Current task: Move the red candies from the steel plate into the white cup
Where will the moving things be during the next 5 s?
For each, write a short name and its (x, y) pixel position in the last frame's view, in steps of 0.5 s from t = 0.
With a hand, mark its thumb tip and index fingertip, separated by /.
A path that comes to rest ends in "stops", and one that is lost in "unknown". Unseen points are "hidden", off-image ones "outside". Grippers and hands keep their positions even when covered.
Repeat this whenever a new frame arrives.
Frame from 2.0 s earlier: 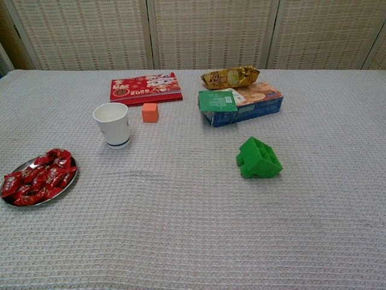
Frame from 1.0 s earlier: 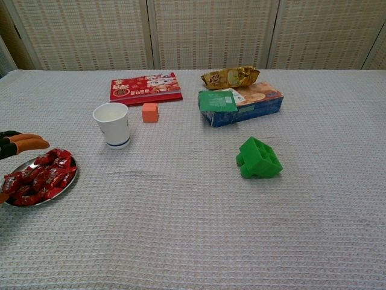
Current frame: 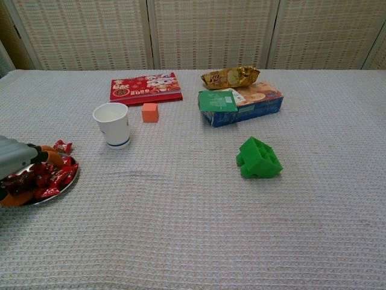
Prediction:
red candy: (41, 178) (39, 179) (30, 174) (30, 173) (36, 153) (69, 110) (97, 94) (110, 105) (113, 112) hidden hidden
red candy: (44, 168) (45, 178) (41, 191) (36, 186) stops
red candy: (69, 175) (71, 175) (76, 184) (96, 191) stops
red candy: (46, 193) (49, 193) (55, 204) stops
left robot hand: (33, 195)/(62, 166) (36, 193)/(55, 173) (38, 182)/(43, 180) (41, 181)/(43, 179) (43, 155)/(46, 155) (69, 107)/(72, 105) (95, 88)/(97, 87) (109, 99)/(111, 98) (113, 102)/(120, 101) (112, 100)/(125, 94) (77, 112)/(92, 94)

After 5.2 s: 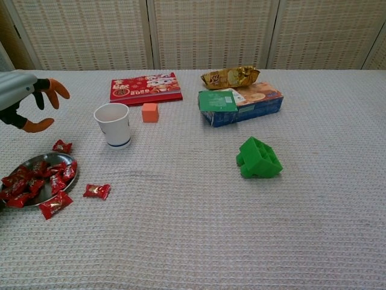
red candy: (35, 185) (35, 185) (35, 185) (35, 185) (37, 185) (37, 185) (37, 185) (38, 184) (31, 187) (30, 181) (48, 135)
left robot hand: (53, 120)/(69, 98) (50, 146)/(65, 128) (54, 149)/(65, 138) (55, 149)/(62, 143) (56, 149)/(65, 142) (59, 150)/(76, 137) (23, 182)/(52, 158) (4, 200)/(37, 174) (10, 200)/(34, 182) (18, 190)/(30, 176) (41, 141)/(47, 128)

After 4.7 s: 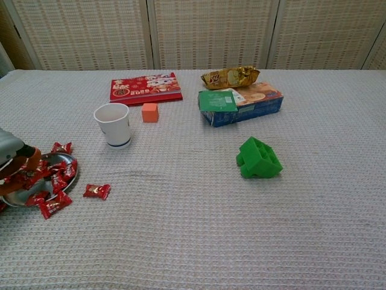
red candy: (33, 176) (58, 107) (99, 95) (116, 104) (110, 112) (116, 113) (112, 119) (109, 121) stops
red candy: (96, 191) (96, 191) (96, 191) (96, 191) (96, 191) (96, 191) (96, 191) (96, 191) (96, 191) (96, 191) (78, 199)
left robot hand: (22, 184)/(30, 170) (54, 113)/(58, 100) (97, 98)/(101, 88) (114, 107)/(119, 97) (105, 116)/(111, 105) (108, 112)/(121, 99) (108, 110)/(127, 92) (59, 177)/(87, 144) (56, 204)/(92, 170) (72, 206)/(106, 180) (74, 205)/(87, 194)

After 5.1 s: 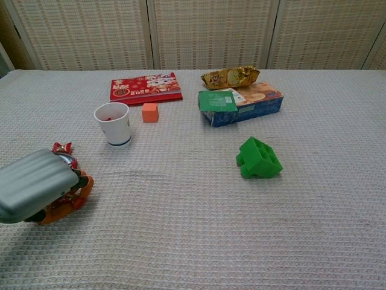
red candy: (74, 201) (66, 192) (89, 147) (133, 107) (124, 105) (121, 111) stops
red candy: hidden hidden (0, 207) (0, 207) (0, 207) (0, 207) (0, 207) (0, 207) (0, 208) (2, 216) (4, 223)
red candy: (52, 207) (46, 212) (49, 208) stops
left robot hand: (74, 204)/(83, 197) (66, 198)/(74, 189) (91, 152)/(98, 143) (134, 112)/(139, 104) (125, 109)/(131, 99) (117, 112)/(134, 90) (47, 147)/(73, 117) outside (0, 233)/(13, 187) (0, 234)/(22, 192) (5, 237)/(35, 200)

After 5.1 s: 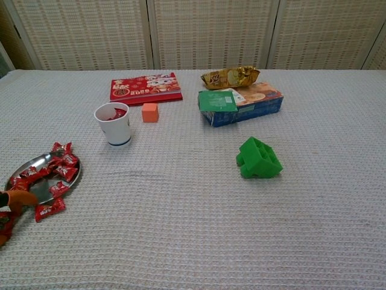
steel plate: (43, 179) (48, 179) (50, 181) (50, 181) (50, 181) (50, 181) (50, 181) (50, 181) (47, 180) (35, 178) (31, 177)
red candy: (5, 224) (3, 225) (13, 206) (66, 131) (114, 105) (116, 113) (110, 118) stops
left robot hand: (7, 237)/(37, 202) (0, 238)/(19, 212) (14, 211)/(18, 205) (69, 138)/(72, 131) (110, 107)/(114, 99) (98, 121)/(110, 104) (80, 150)/(106, 117) (78, 197)/(115, 155) (73, 203)/(110, 166) (54, 207)/(93, 166) (41, 218)/(78, 179)

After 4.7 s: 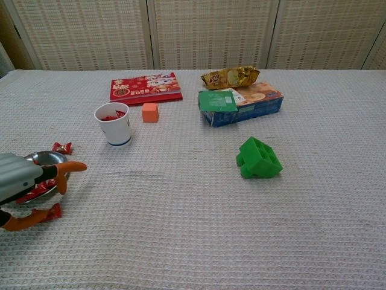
red candy: (46, 213) (45, 215) (42, 217) (25, 227) (28, 193) (62, 131) (103, 102) (119, 109) stops
left robot hand: (48, 212)/(86, 168) (37, 223)/(73, 187) (30, 230)/(59, 206) (30, 232)/(43, 219) (42, 194)/(45, 187) (74, 131)/(74, 126) (112, 102)/(113, 97) (122, 104)/(138, 76) (69, 115)/(86, 82) (58, 140)/(71, 121) (70, 146)/(81, 130)

